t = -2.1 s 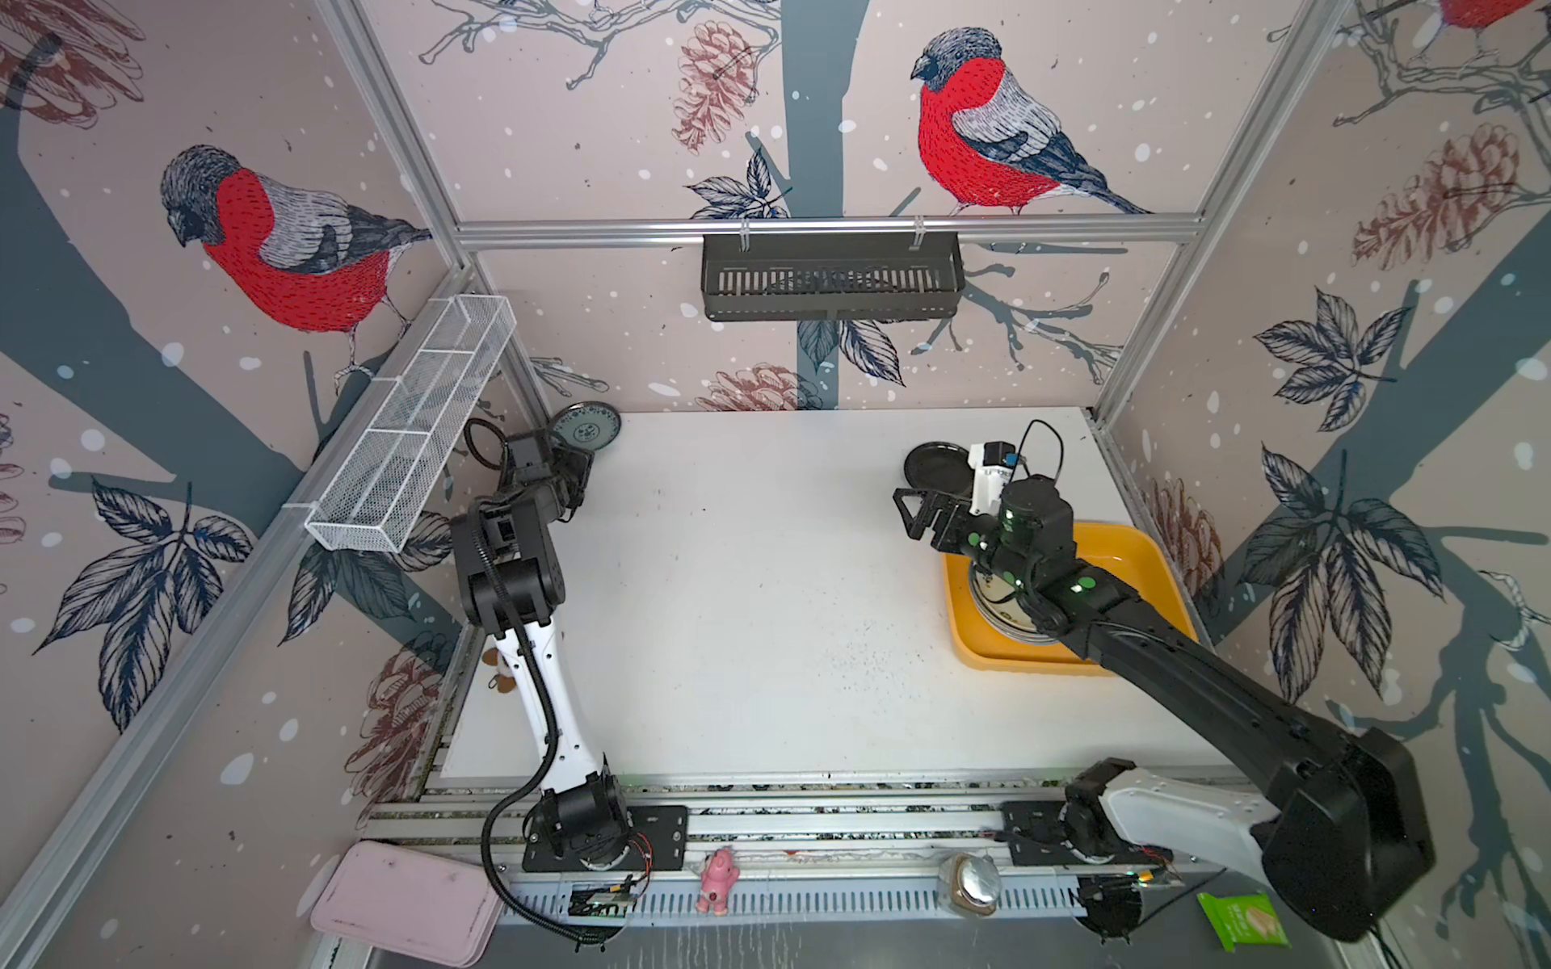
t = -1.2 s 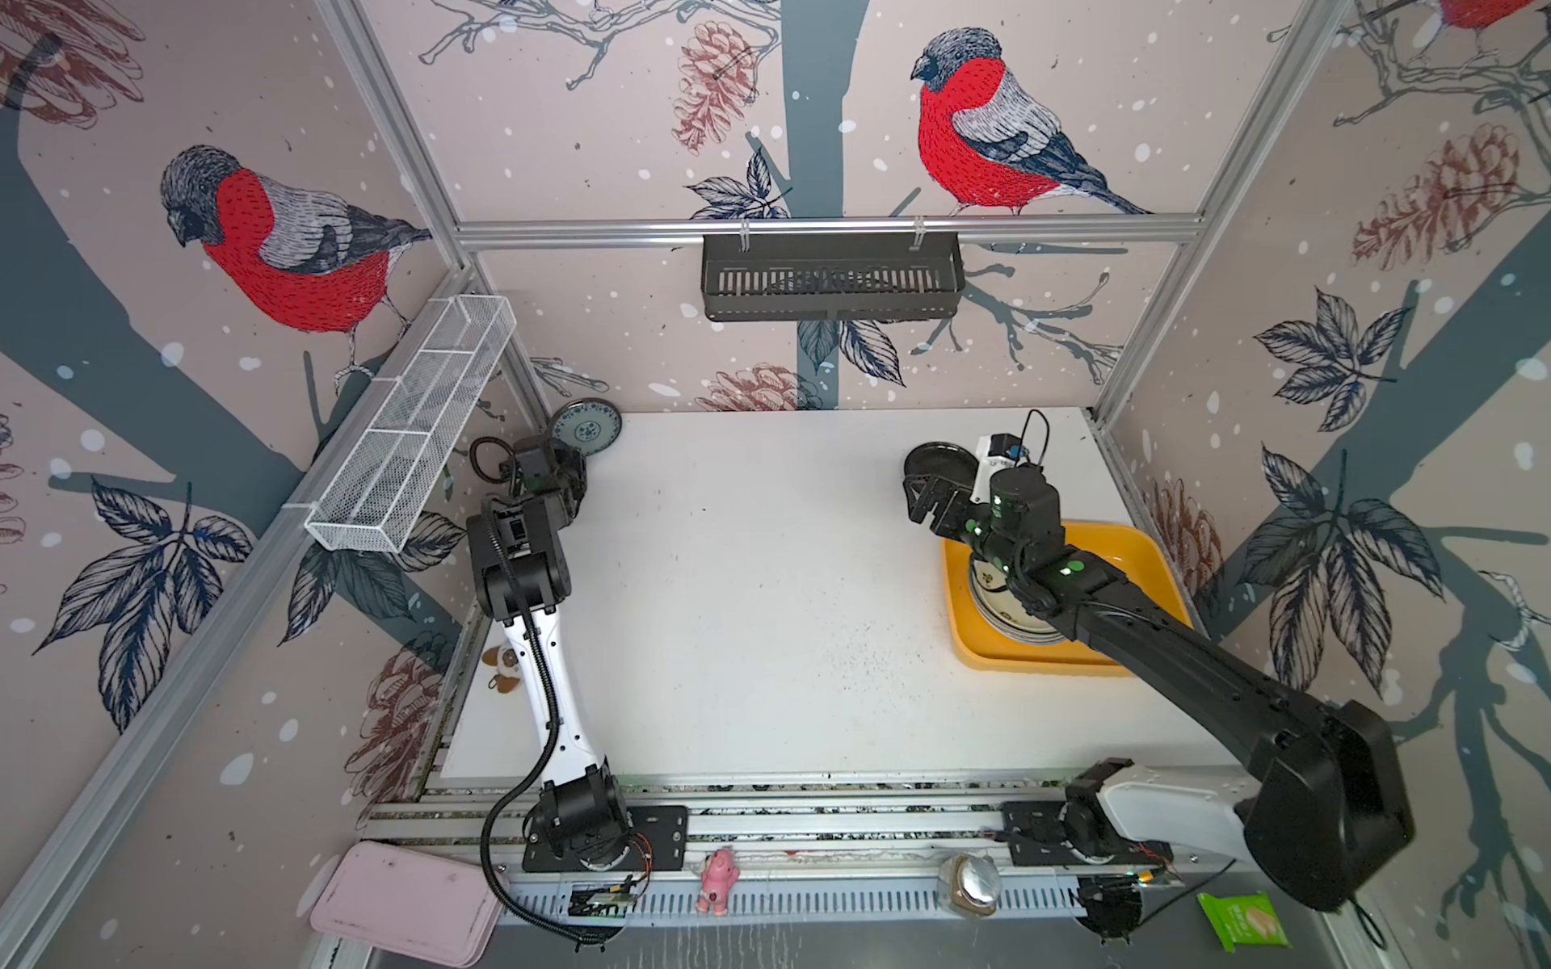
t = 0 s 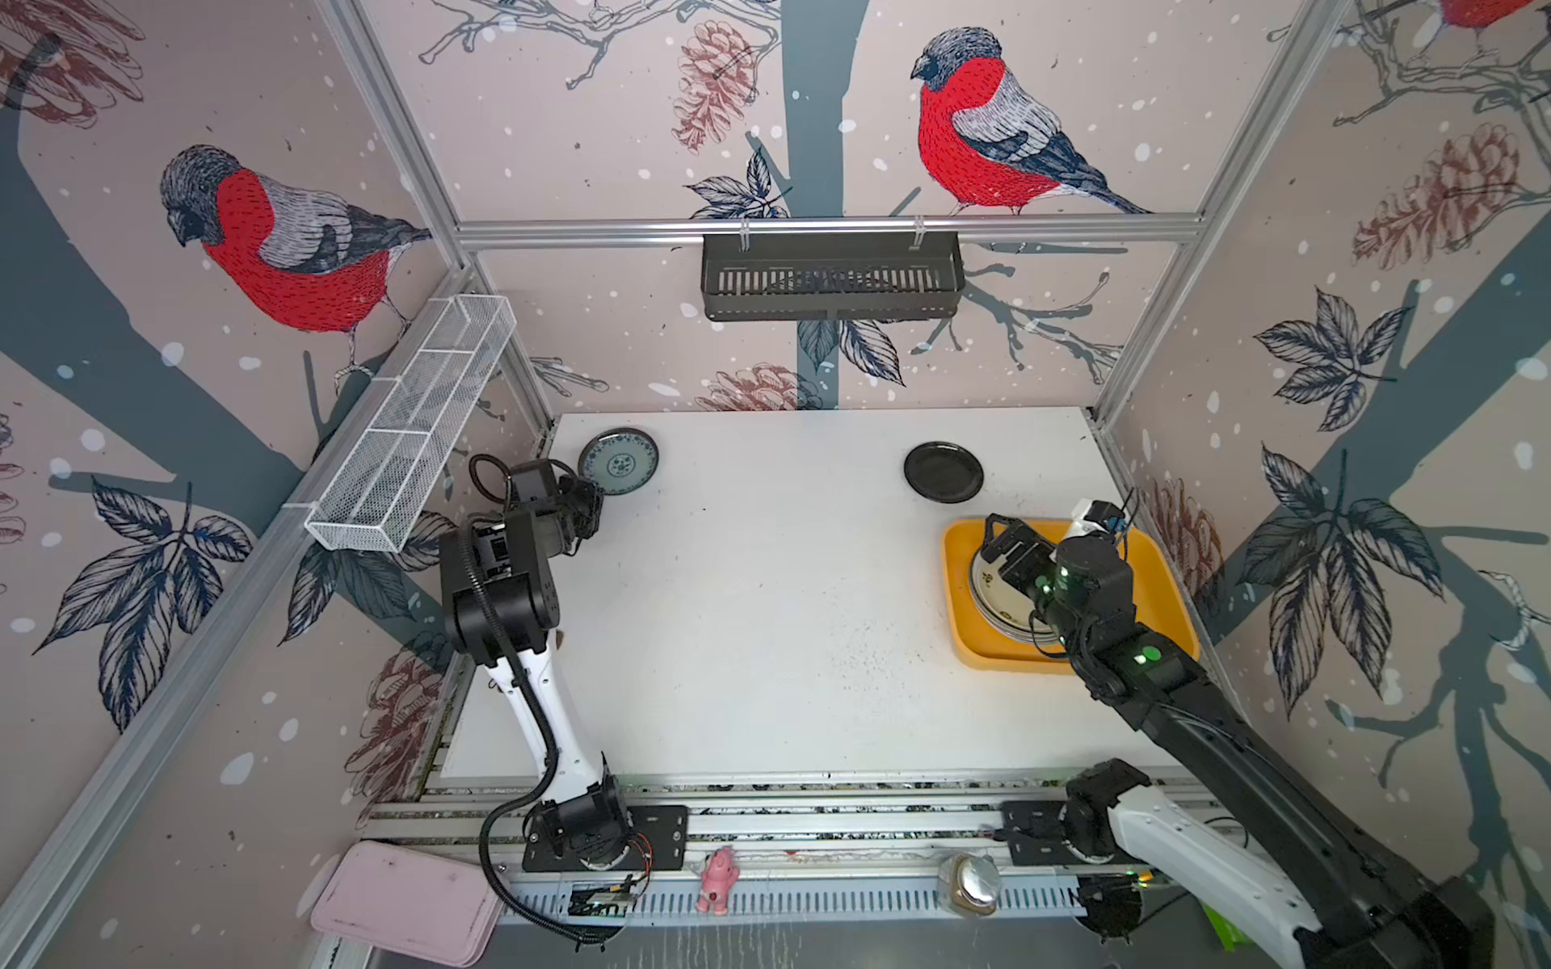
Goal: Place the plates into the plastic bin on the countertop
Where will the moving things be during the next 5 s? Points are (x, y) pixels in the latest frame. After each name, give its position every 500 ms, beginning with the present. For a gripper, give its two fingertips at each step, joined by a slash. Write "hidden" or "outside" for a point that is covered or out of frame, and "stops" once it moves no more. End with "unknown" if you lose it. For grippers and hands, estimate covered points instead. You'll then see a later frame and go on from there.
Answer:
blue patterned plate: (618, 460) (714, 467) (763, 497) (793, 516) (807, 525) (822, 534) (868, 539) (942, 541) (1009, 548) (1031, 580) (1031, 590)
robot's left gripper: (603, 492)/(603, 489) (685, 492)/(686, 489) (722, 513)/(723, 511) (763, 526)/(766, 525) (777, 531)/(779, 530) (779, 531)/(781, 530) (758, 528)/(795, 516) (770, 512)/(801, 511) (763, 497)/(796, 508) (783, 503)/(816, 525) (783, 503)/(816, 525)
robot's right gripper: (989, 517)/(1031, 550) (998, 539)/(1037, 571) (956, 528)/(995, 556) (895, 520)/(931, 541) (861, 523)/(884, 532) (864, 531)/(866, 532) (882, 533)/(884, 533) (971, 541)/(973, 542) (1050, 569)/(1051, 571) (1073, 600)/(1074, 601) (1070, 607)/(1071, 608)

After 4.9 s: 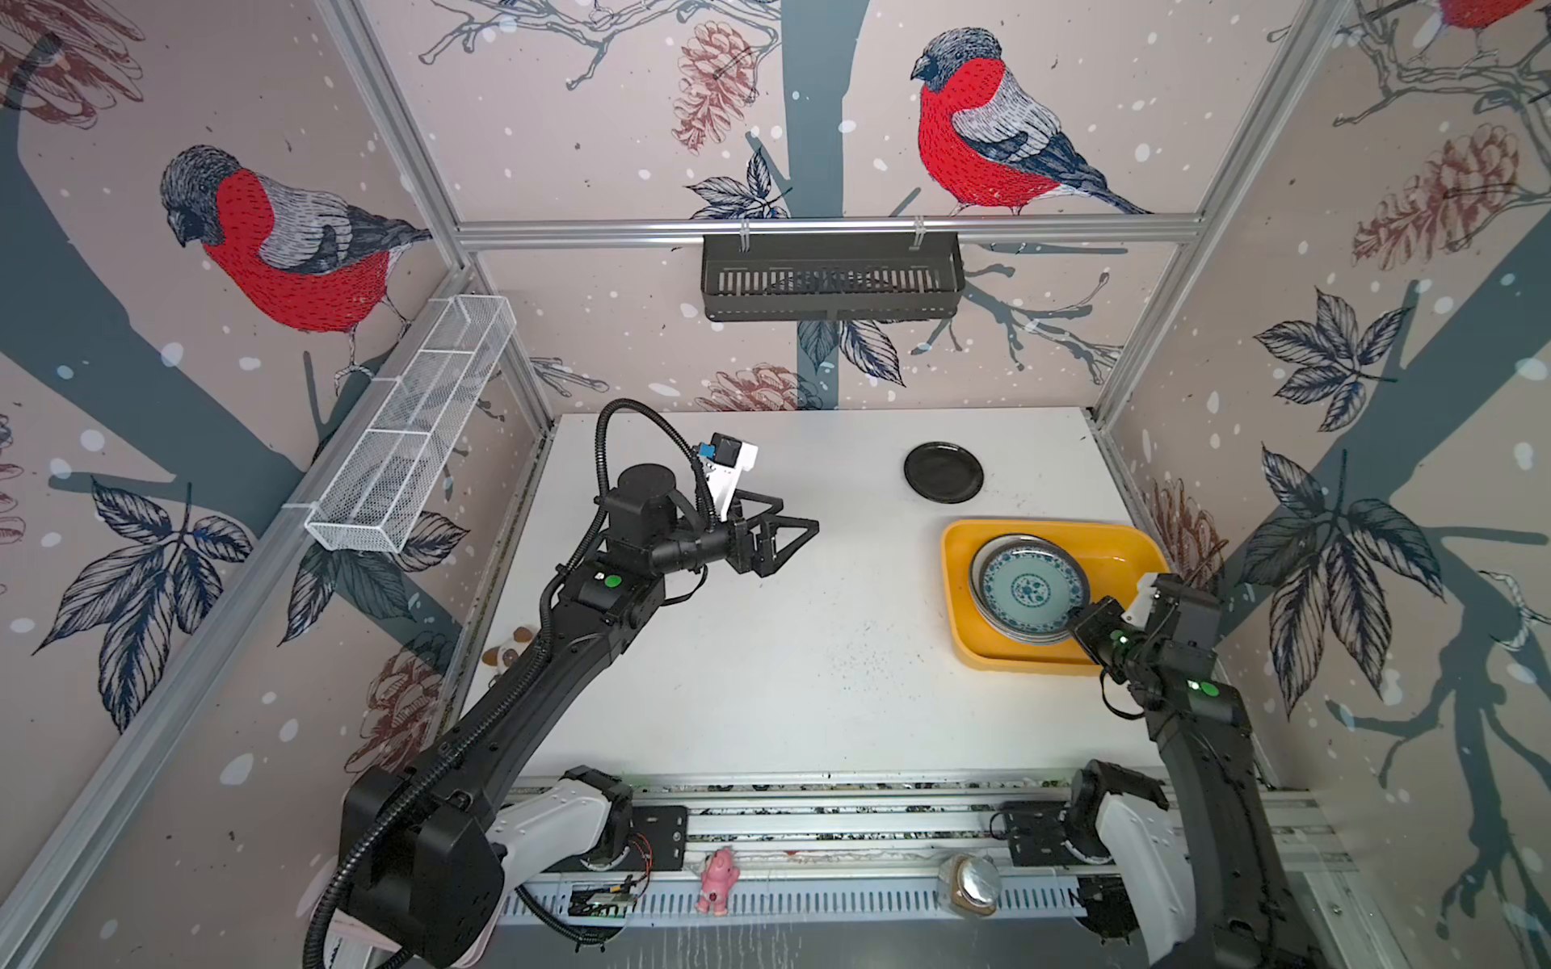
robot's left gripper: (784, 503)/(816, 526) (782, 503)/(815, 524) (779, 503)/(814, 523) (779, 505)/(815, 524) (779, 505)/(814, 524) (777, 506)/(814, 523) (767, 504)/(810, 512) (798, 496)/(838, 487) (854, 483)/(887, 471) (884, 481)/(910, 466) (900, 484)/(924, 468)
robot's right gripper: (1072, 607)/(1073, 609) (1069, 601)/(1071, 602) (1071, 600)/(1071, 601) (1068, 596)/(1074, 604) (1062, 579)/(1089, 610) (1042, 551)/(1081, 588) (1025, 529)/(1067, 556) (1022, 532)/(1064, 556) (1018, 518)/(1060, 540) stops

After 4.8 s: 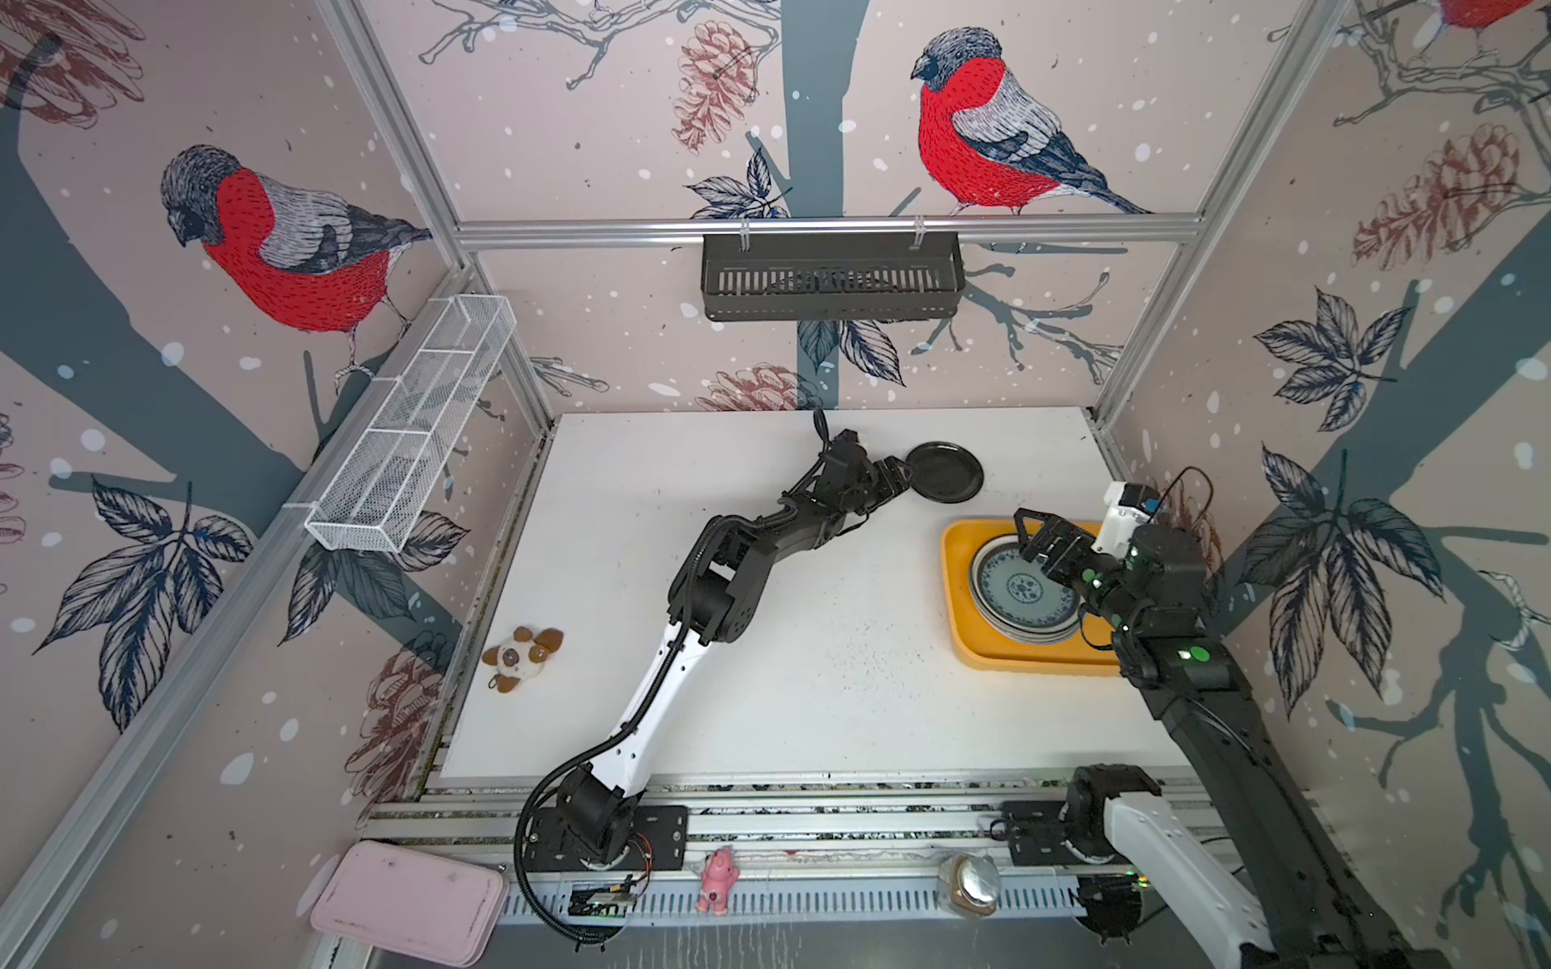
black plate: (943, 472) (943, 472) (943, 472) (950, 470) (904, 472) (905, 470) (918, 490) (937, 505) (963, 515) (1009, 559) (1031, 590)
robot's left gripper: (894, 486)/(919, 470) (908, 480)/(925, 467) (908, 479)/(915, 473) (913, 477)/(915, 475) (870, 477)/(872, 475) (864, 471)/(866, 469) (880, 495)/(882, 494) (895, 496)/(897, 495) (882, 500)/(914, 492) (858, 509)/(895, 506) (854, 507)/(891, 506)
robot's right gripper: (1018, 513)/(1061, 535) (1020, 515)/(1064, 539) (1027, 514)/(1071, 539) (1030, 514)/(1075, 541) (1024, 523)/(1069, 551) (998, 511)/(1041, 532) (974, 513)/(1007, 529) (975, 520)/(985, 525) (992, 529)/(993, 530) (1063, 598)/(1065, 599) (1066, 607)/(1068, 610)

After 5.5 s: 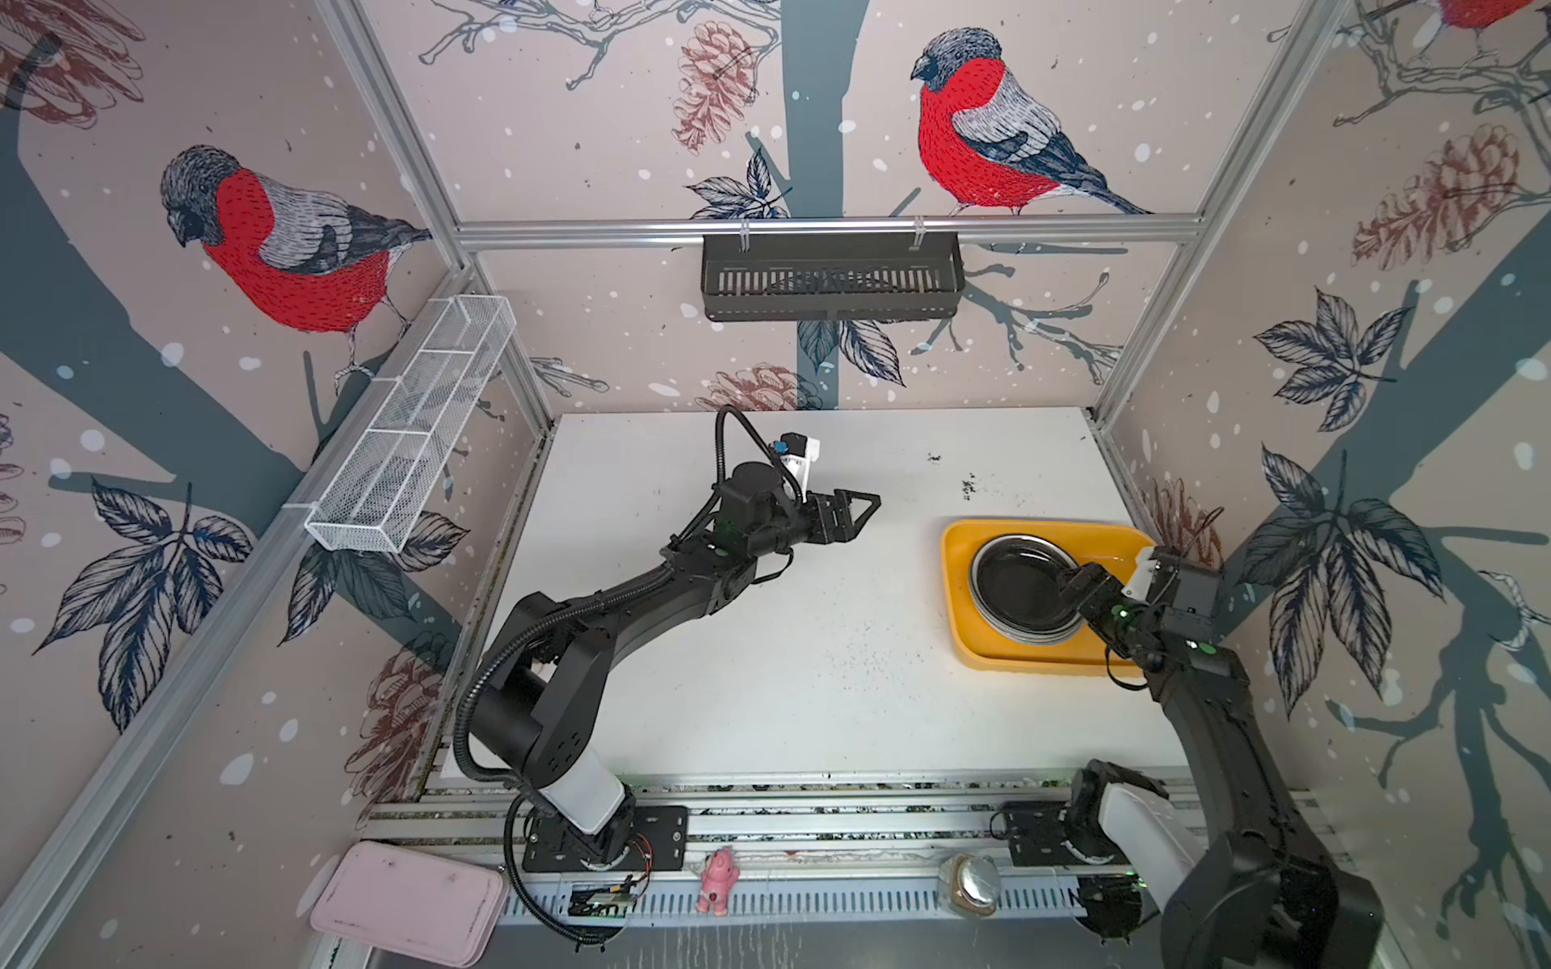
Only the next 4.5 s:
robot's left gripper: (839, 500)/(878, 500) (728, 487)/(779, 486) (570, 530)/(628, 510) (567, 572)/(625, 553) (574, 547)/(632, 531) (598, 551)/(656, 545) stops
robot's right gripper: (1063, 571)/(1095, 605) (1075, 543)/(1120, 578) (1049, 521)/(1105, 545) (1029, 532)/(1086, 549) (1024, 527)/(1081, 542) (1022, 528)/(1082, 539) (1035, 535)/(1095, 549) stops

